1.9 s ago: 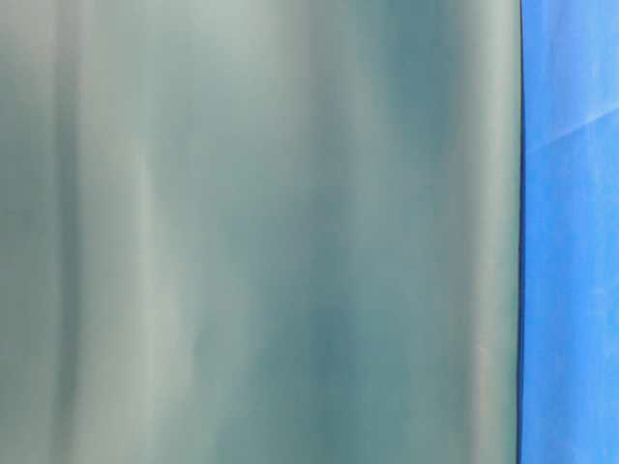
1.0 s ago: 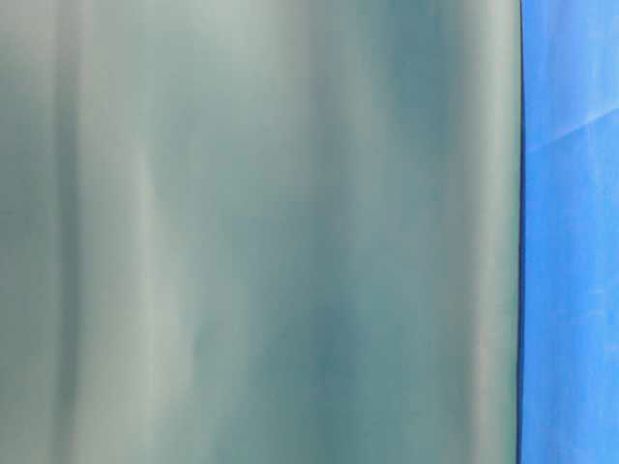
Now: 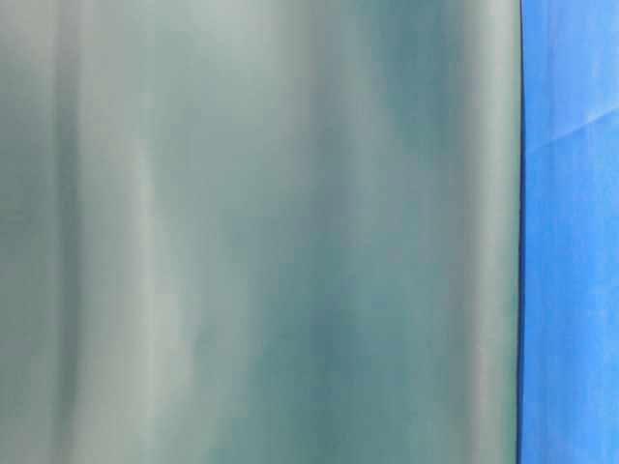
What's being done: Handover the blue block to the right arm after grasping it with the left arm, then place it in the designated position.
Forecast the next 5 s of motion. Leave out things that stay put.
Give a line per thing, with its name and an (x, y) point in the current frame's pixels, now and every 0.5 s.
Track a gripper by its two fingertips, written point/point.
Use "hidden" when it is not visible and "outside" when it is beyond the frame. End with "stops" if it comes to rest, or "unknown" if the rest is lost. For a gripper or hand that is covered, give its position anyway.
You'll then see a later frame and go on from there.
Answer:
left gripper: outside outside (271, 284)/(277, 279) (308, 283)/(303, 276) (304, 288)/(303, 279) (301, 292)/(304, 280) (303, 295)/(306, 283) (304, 295)/(307, 283) (366, 283)/(363, 277) (519, 277)/(515, 273) (617, 276)/(615, 273)

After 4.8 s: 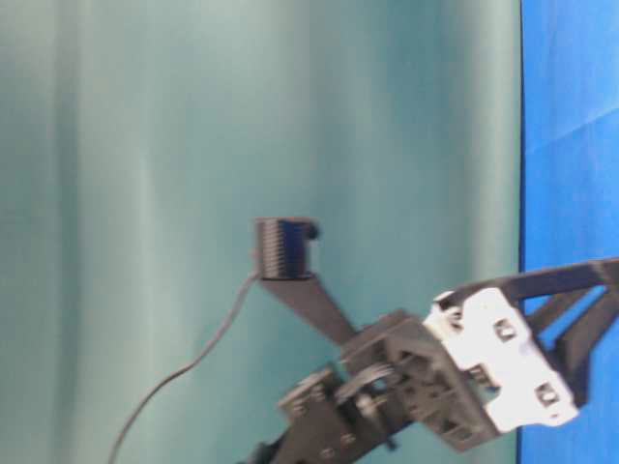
blue block: hidden hidden hidden hidden hidden (398, 289) (291, 295) (279, 298) (278, 295) (254, 286) (177, 296)
left gripper: (617, 273)/(614, 271) (617, 281)/(617, 277) (617, 283)/(617, 279) (617, 299)/(617, 294) (578, 309)/(572, 303) (442, 294)/(431, 288) (331, 299)/(325, 291) (317, 302)/(314, 294) (315, 297)/(314, 291) (286, 279)/(294, 279) (193, 277)/(220, 277)

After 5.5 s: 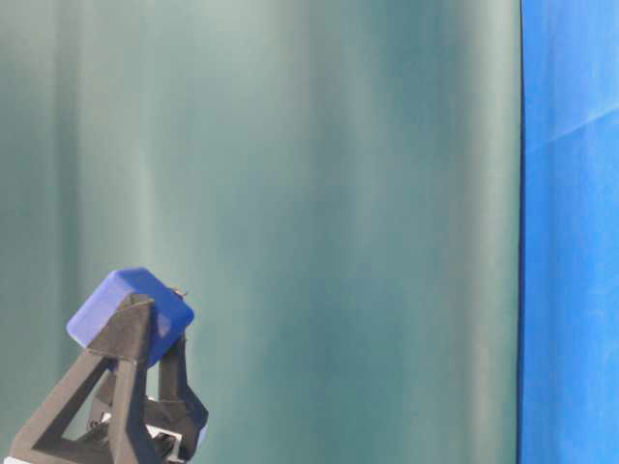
right gripper: outside outside outside outside outside outside outside (63, 255)/(180, 241) (65, 359)/(182, 348) (72, 366)/(188, 354) (86, 359)/(197, 344)

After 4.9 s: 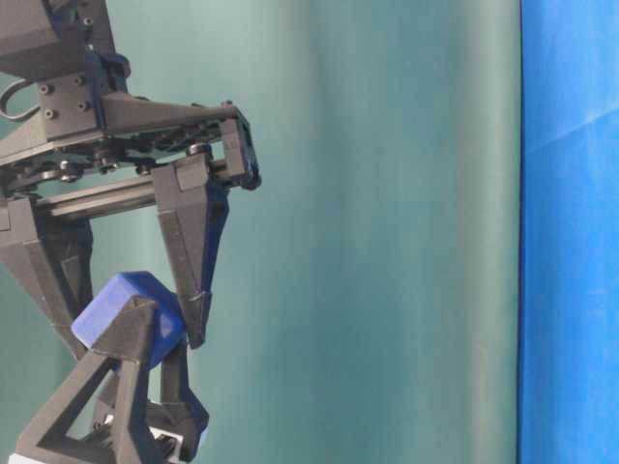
blue block: (131, 322) (134, 321) (137, 321) (129, 310) (114, 228) (98, 137) (96, 121) (96, 117) (96, 112) (96, 107) (101, 105)
left gripper: (144, 300)/(173, 296) (134, 301)/(173, 299) (125, 303)/(172, 302) (120, 306)/(169, 305) (124, 337)/(171, 324) (104, 365)/(154, 346) (93, 373)/(144, 352) stops
right gripper: (85, 360)/(196, 345) (87, 355)/(200, 342) (89, 351)/(204, 339) (85, 343)/(195, 327) (80, 270)/(181, 247) (70, 185)/(165, 160) (58, 140)/(151, 140) (64, 128)/(134, 136) (73, 120)/(117, 132) (83, 113)/(100, 127) (91, 110)/(103, 126)

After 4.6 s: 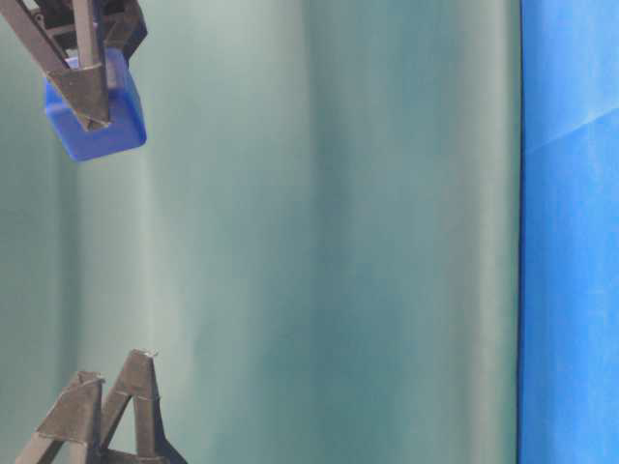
blue block: (96, 106) (102, 104) (152, 84) (200, 61) (209, 56) (288, 94) (425, 158) (561, 225) (615, 253) hidden hidden
right gripper: (85, 111)/(97, 127) (92, 109)/(105, 125) (142, 88)/(161, 101) (190, 66)/(215, 75) (199, 61)/(225, 68) (284, 101)/(316, 106) (429, 170)/(471, 172) (568, 238)/(586, 240) (617, 268)/(617, 271) (617, 271)/(617, 274) (614, 271)/(617, 275)

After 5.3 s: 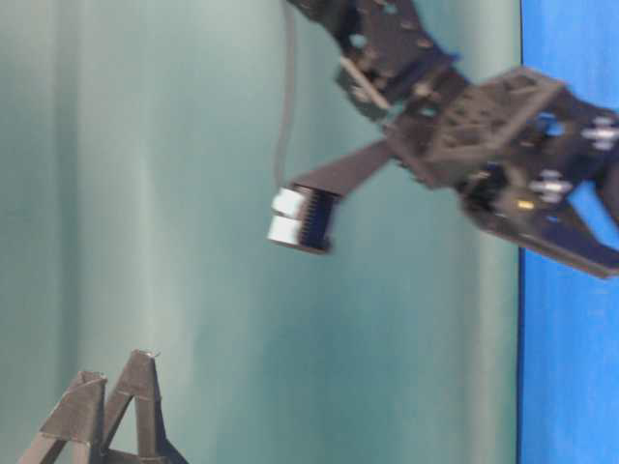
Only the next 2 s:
right gripper: (612, 271)/(617, 276) (454, 222)/(473, 225) (284, 129)/(290, 129) (238, 93)/(247, 106) (141, 96)/(168, 117)

